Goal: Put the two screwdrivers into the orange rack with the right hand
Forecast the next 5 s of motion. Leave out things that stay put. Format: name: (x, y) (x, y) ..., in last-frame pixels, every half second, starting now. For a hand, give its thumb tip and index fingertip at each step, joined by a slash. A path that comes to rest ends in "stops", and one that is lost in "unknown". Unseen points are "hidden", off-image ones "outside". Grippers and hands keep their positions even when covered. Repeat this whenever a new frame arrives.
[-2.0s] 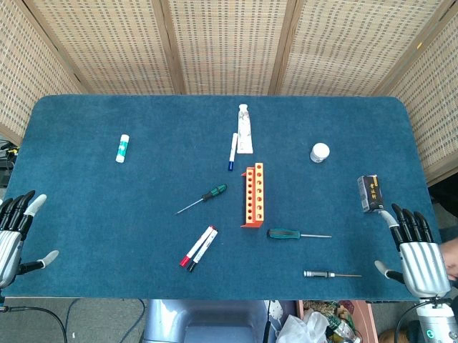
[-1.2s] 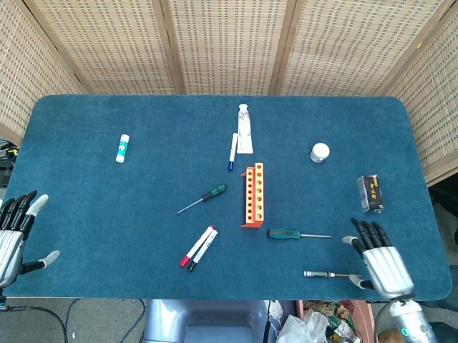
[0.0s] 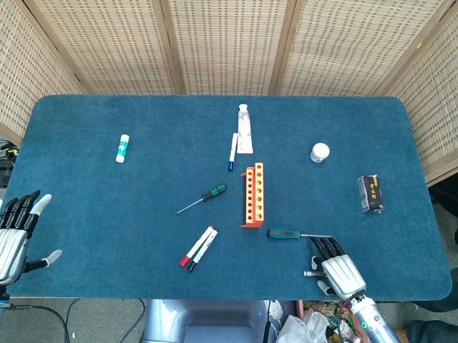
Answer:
silver-handled screwdriver: (331, 274) (331, 274) (333, 273) (333, 269) (334, 236) (309, 201) (278, 182) (264, 171) (259, 171) stops
left robot hand: (61, 251)/(50, 195) (61, 251)/(51, 195) (61, 251)/(51, 195) (62, 251)/(51, 195) (63, 249)/(54, 193) (65, 245)/(56, 190) (67, 243)/(58, 188) stops
right robot hand: (318, 282)/(314, 268) (318, 280)/(315, 268) (320, 280)/(318, 271) (318, 274)/(317, 265) (326, 242)/(327, 233) (305, 207)/(306, 198) (276, 185)/(278, 177) (261, 173)/(264, 165) (256, 172)/(258, 164) (254, 173)/(256, 165) (253, 175)/(255, 167)

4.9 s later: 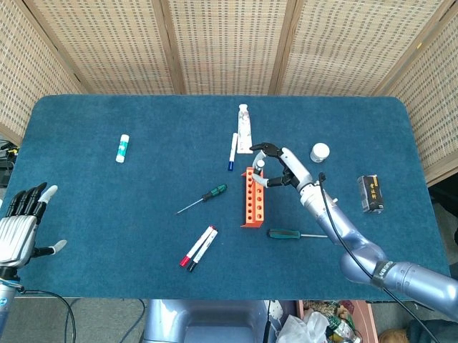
silver-handled screwdriver: (256, 174) (256, 175) (263, 173) (270, 175) (271, 178) (267, 184) (264, 184) (267, 184) (267, 184) (263, 185) (260, 188)
right robot hand: (253, 175)/(255, 166) (253, 176)/(255, 168) (260, 174)/(263, 165) (266, 176)/(268, 169) (266, 179)/(269, 172) (263, 187)/(265, 180) (260, 187)/(262, 180) (260, 187)/(261, 181) (259, 187)/(260, 183) (255, 187)/(251, 182) (248, 187)/(242, 182)

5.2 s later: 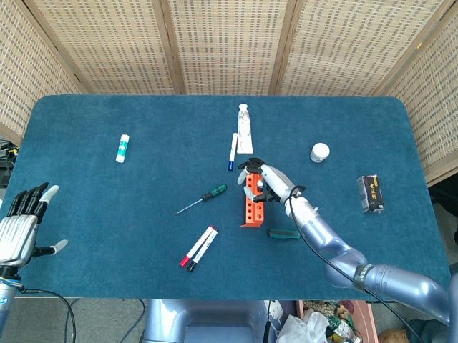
large green-handled screwdriver: (298, 234) (298, 234) (298, 234) (298, 234) (298, 234) (298, 234) (298, 234) (298, 234) (296, 234) (292, 230) (282, 213)
right robot hand: (245, 187)/(239, 183) (246, 186)/(240, 182) (248, 177)/(242, 172) (245, 179)/(240, 174) (261, 183)/(255, 175) (293, 207)/(288, 193) (309, 241)/(303, 220) (297, 241)/(292, 224) (289, 239)/(285, 226) (284, 236)/(282, 225) (278, 219)/(278, 205)

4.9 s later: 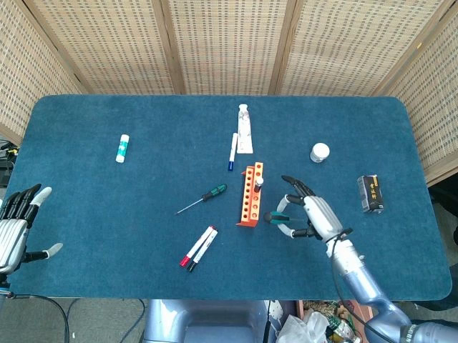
large green-handled screwdriver: (284, 219) (274, 189) (258, 192) (250, 198) (253, 199) (254, 199) (255, 200) (258, 200) (260, 205) (260, 208) (259, 212)
left robot hand: (62, 244)/(51, 188) (64, 245)/(54, 189) (64, 245)/(54, 189) (64, 245)/(54, 189) (64, 245)/(55, 189) (65, 245)/(56, 189) (66, 246)/(57, 189) stops
right robot hand: (279, 224)/(279, 212) (272, 196)/(275, 179) (255, 198)/(259, 181) (248, 204)/(251, 188) (251, 204)/(254, 189) (252, 206)/(255, 189) (253, 207)/(255, 191) (255, 207)/(259, 191) (259, 212)/(263, 195) (259, 214)/(264, 197) (258, 218)/(260, 202)

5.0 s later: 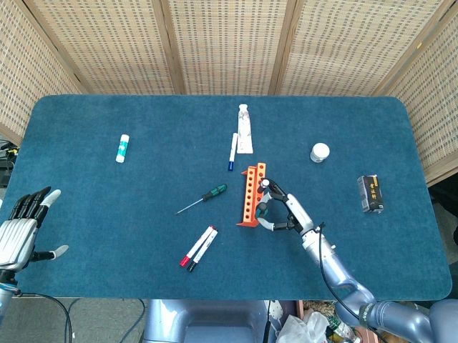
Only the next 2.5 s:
right robot hand: (258, 218)/(260, 202) (257, 222)/(259, 207) (256, 224)/(258, 208) (255, 226)/(254, 200) (263, 223)/(261, 194) (272, 220)/(270, 190)

